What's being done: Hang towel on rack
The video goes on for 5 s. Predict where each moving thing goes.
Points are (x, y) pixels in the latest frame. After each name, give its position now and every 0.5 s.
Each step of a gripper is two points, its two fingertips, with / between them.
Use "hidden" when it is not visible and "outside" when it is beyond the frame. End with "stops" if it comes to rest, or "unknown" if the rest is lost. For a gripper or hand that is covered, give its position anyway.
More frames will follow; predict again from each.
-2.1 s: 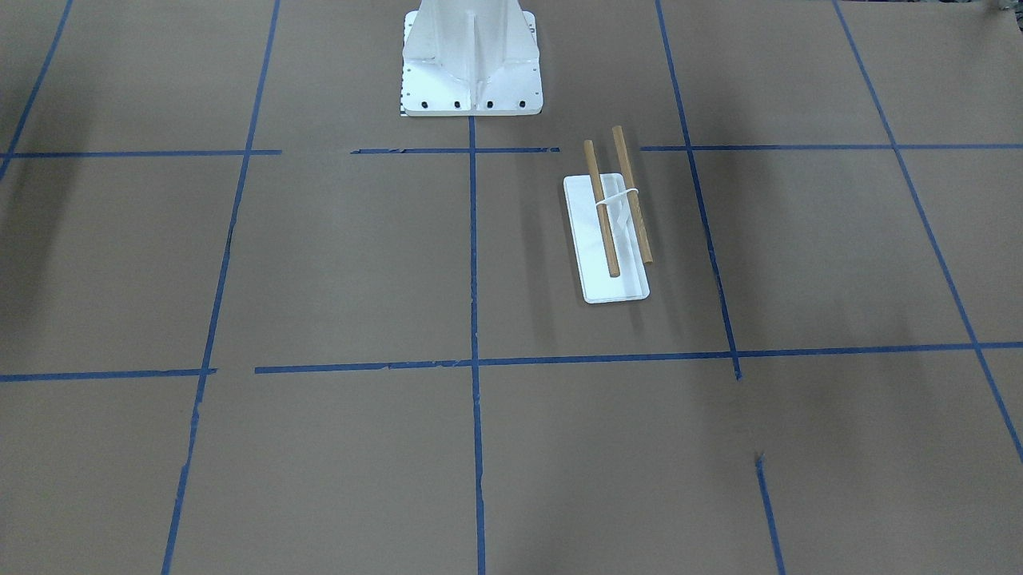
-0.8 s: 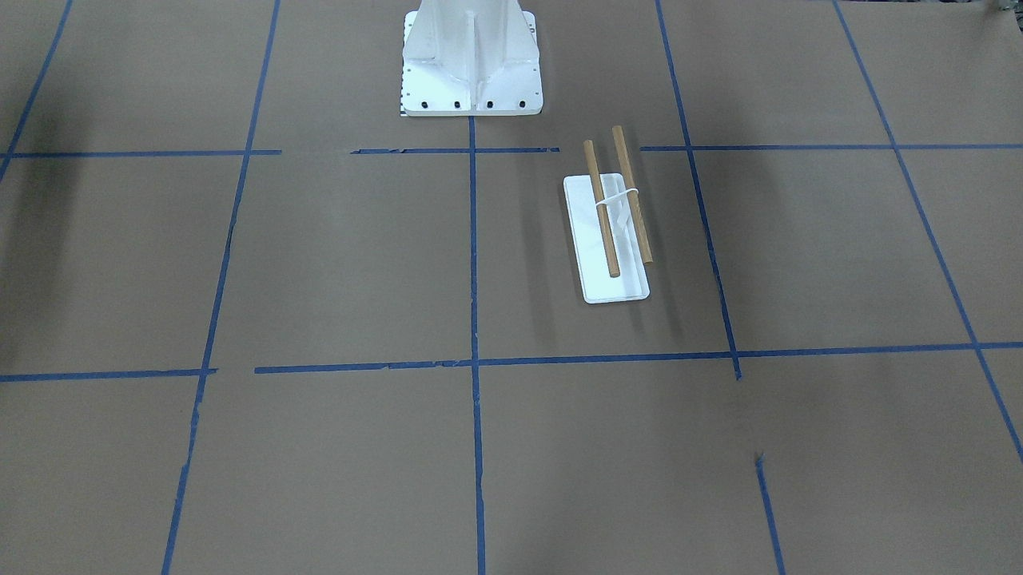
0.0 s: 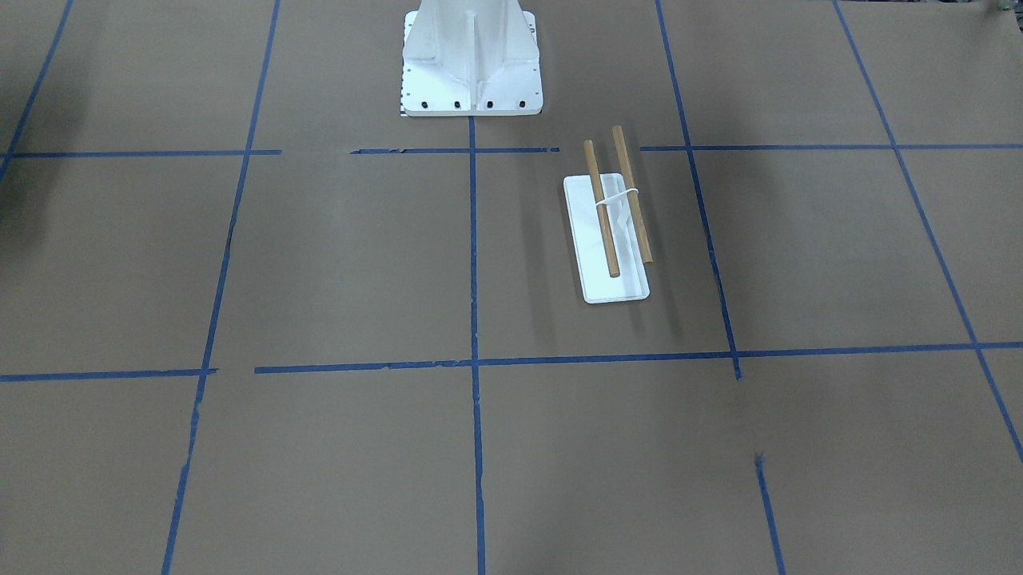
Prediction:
purple towel: hidden hidden hidden hidden hidden hidden hidden hidden (156, 323) (334, 313) (384, 276)
robot's left gripper: outside outside outside outside outside outside outside outside outside/(1012, 230) (912, 260)/(854, 230) (734, 240)/(688, 223)
robot's right gripper: outside outside outside outside outside outside outside outside (119, 274)/(118, 274) (301, 247)/(301, 248) (391, 194)/(390, 194)

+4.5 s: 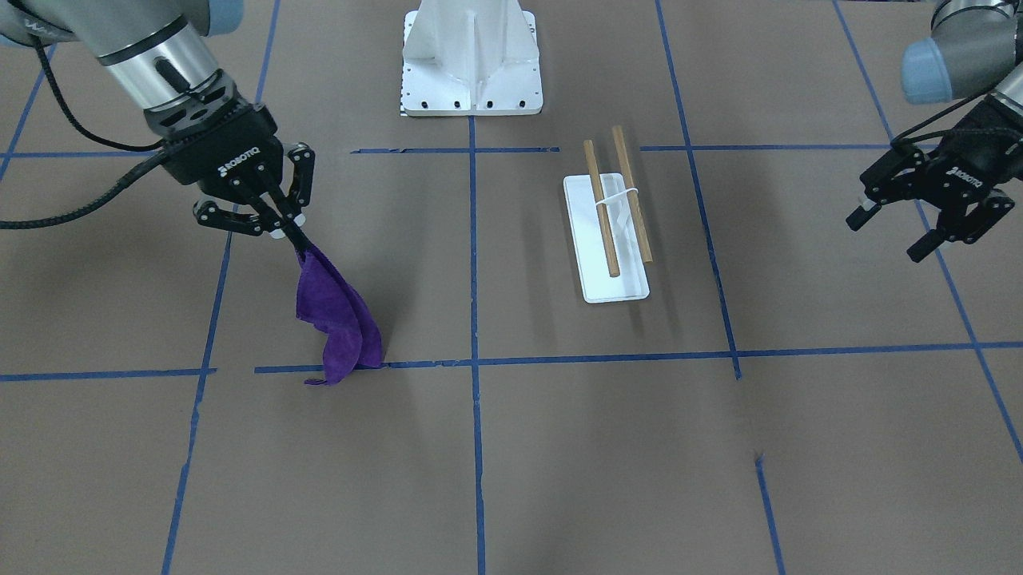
purple towel: (334, 313) (384, 276) (434, 239) (451, 226) (457, 217) (457, 213) (457, 211) (456, 210) (464, 217) (492, 227) (534, 218)
robot's left gripper: (912, 260)/(854, 230) (734, 240)/(688, 223) (602, 223)/(556, 224) (531, 209)/(489, 214) (509, 210)/(470, 216) (501, 208)/(465, 213) (490, 203)/(465, 206) (478, 204)/(477, 204) (483, 203)/(482, 203) (515, 191)/(514, 191) (583, 174)/(582, 173)
robot's right gripper: (301, 247)/(301, 248) (391, 194)/(390, 194) (430, 159)/(430, 159) (447, 143)/(446, 144) (450, 132)/(449, 133) (452, 129)/(452, 129) (453, 125)/(452, 126) (452, 126)/(452, 126) (453, 126)/(449, 129) (426, 133)/(374, 165) (313, 198)/(242, 226)

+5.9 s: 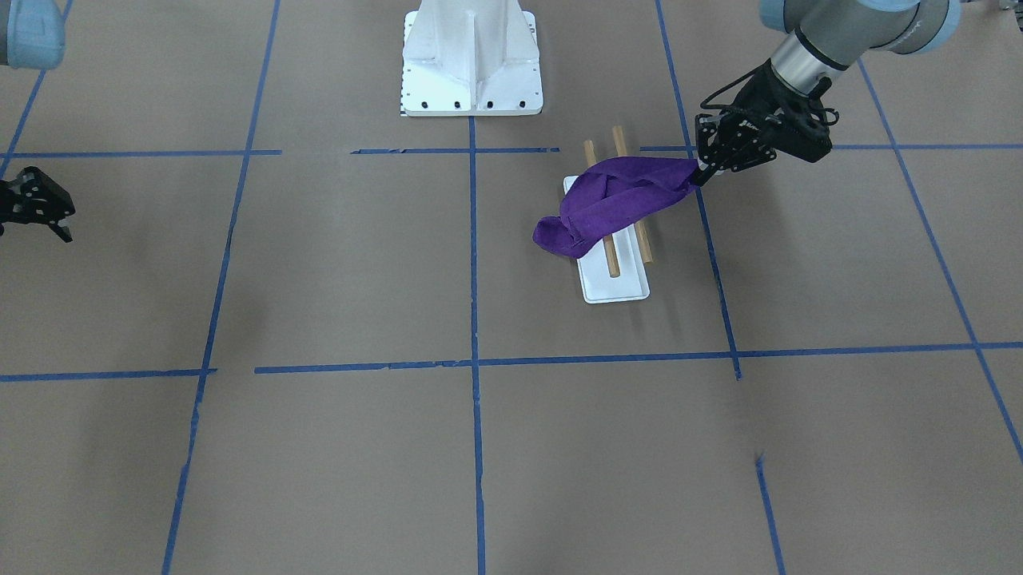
robot's left gripper: (695, 182)/(695, 181) (704, 191)/(703, 190) (729, 203)/(703, 194) (856, 218)/(800, 199) outside/(967, 188) outside/(1021, 170) outside outside outside stops
robot's right gripper: (68, 237)/outside (15, 226)/outside outside outside outside stops

